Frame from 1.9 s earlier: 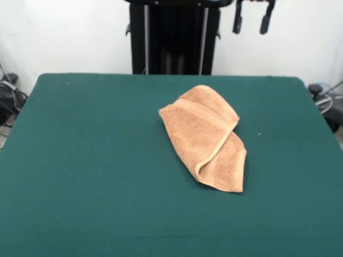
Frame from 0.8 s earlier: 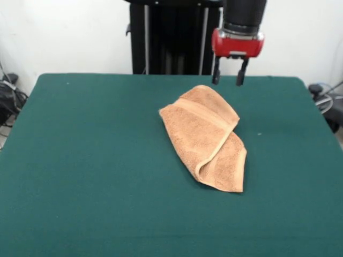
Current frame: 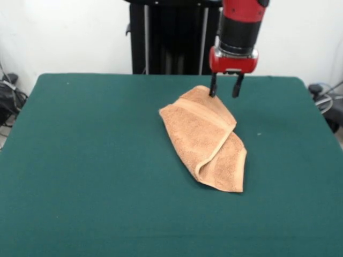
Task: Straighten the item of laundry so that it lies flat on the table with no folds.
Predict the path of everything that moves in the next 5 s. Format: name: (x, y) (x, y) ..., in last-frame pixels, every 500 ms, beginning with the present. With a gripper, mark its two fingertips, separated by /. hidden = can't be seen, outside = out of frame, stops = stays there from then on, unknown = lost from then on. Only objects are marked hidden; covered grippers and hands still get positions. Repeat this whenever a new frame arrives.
orange towel: (206, 139) (205, 140) (203, 142) (202, 145) (200, 148) (200, 148) (200, 148) (200, 148) (197, 150) (185, 153) (183, 154)
gripper: (233, 97)/(217, 97) (234, 106)/(218, 106) (232, 110)/(216, 110) (230, 115)/(213, 115) (230, 125)/(214, 125) (230, 127)/(214, 127) (229, 127)/(215, 127) (224, 129)/(224, 129) (224, 131)/(224, 131) (227, 132)/(209, 132) (228, 131)/(210, 130)

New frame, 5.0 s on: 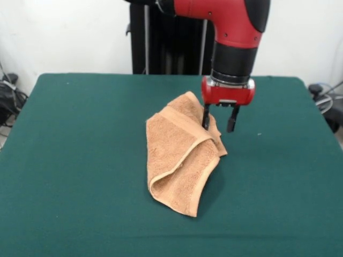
orange towel: (183, 154) (184, 154) (184, 154) (184, 154) (184, 154) (183, 154) (183, 155) (185, 157) (186, 157) (192, 153) (196, 149)
gripper: (228, 131)/(210, 131) (231, 126)/(213, 126) (233, 120)/(214, 119) (231, 133)/(209, 132) (217, 150)/(196, 148) (195, 155)/(175, 153) (191, 165)/(172, 164) (180, 167)/(178, 167) (180, 167)/(179, 167) (184, 156)/(184, 156) (195, 125)/(195, 125)

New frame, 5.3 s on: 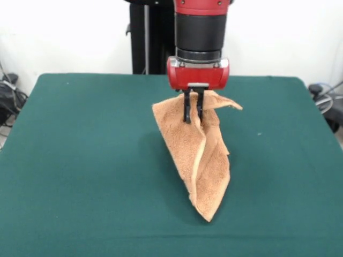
orange towel: (198, 145) (192, 150) (180, 149) (171, 147) (168, 148) (158, 152) (148, 155) (145, 157) stops
gripper: (196, 121)/(196, 121) (185, 129)/(185, 129) (173, 138)/(173, 138) (151, 156)/(150, 156) (148, 148)/(148, 148) (131, 141)/(131, 141) (115, 140)/(115, 140) (111, 141)/(111, 141) (128, 142)/(108, 145) (127, 143)/(108, 147) (145, 142)/(124, 146)

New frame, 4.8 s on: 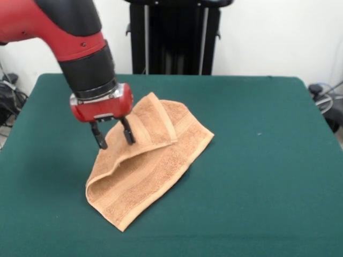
gripper: (133, 143)/(113, 147) (204, 134)/(184, 139) (237, 119)/(218, 123) (204, 120)/(185, 122) (199, 138)/(180, 139) (198, 146)/(180, 148) (192, 142)/(172, 144) (200, 143)/(181, 144) (204, 142)/(185, 143) (217, 134)/(198, 136) (225, 126)/(207, 128)

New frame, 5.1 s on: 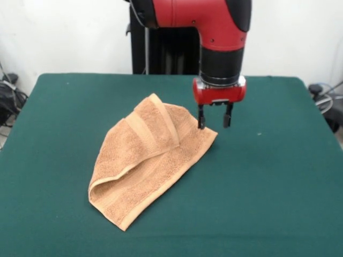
orange towel: (147, 160) (147, 160) (147, 160) (148, 160) (148, 160) (149, 160) (151, 159) (153, 157) (157, 155) (175, 153) (232, 153)
gripper: (225, 127)/(207, 128) (223, 126)/(205, 128) (218, 130)/(200, 132) (219, 138)/(202, 139) (212, 140)/(207, 140) (210, 140)/(210, 140) (213, 139)/(213, 139) (215, 134)/(215, 134) (217, 127)/(216, 127) (235, 122)/(235, 122) (297, 115)/(296, 115)

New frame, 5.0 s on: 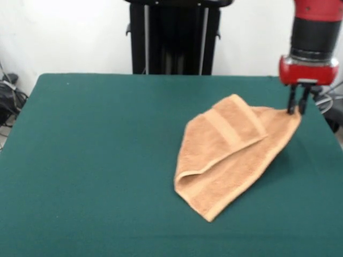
orange towel: (232, 153) (246, 154) (244, 157) stops
gripper: (297, 115)/(296, 115) (314, 112)/(314, 112) (321, 121)/(299, 121) (318, 125)/(297, 124) (302, 125)/(281, 123) (268, 117)/(249, 114) (238, 133)/(220, 130) (214, 147)/(197, 144) (210, 147)/(191, 143) (214, 141)/(193, 137) (219, 141)/(199, 139)

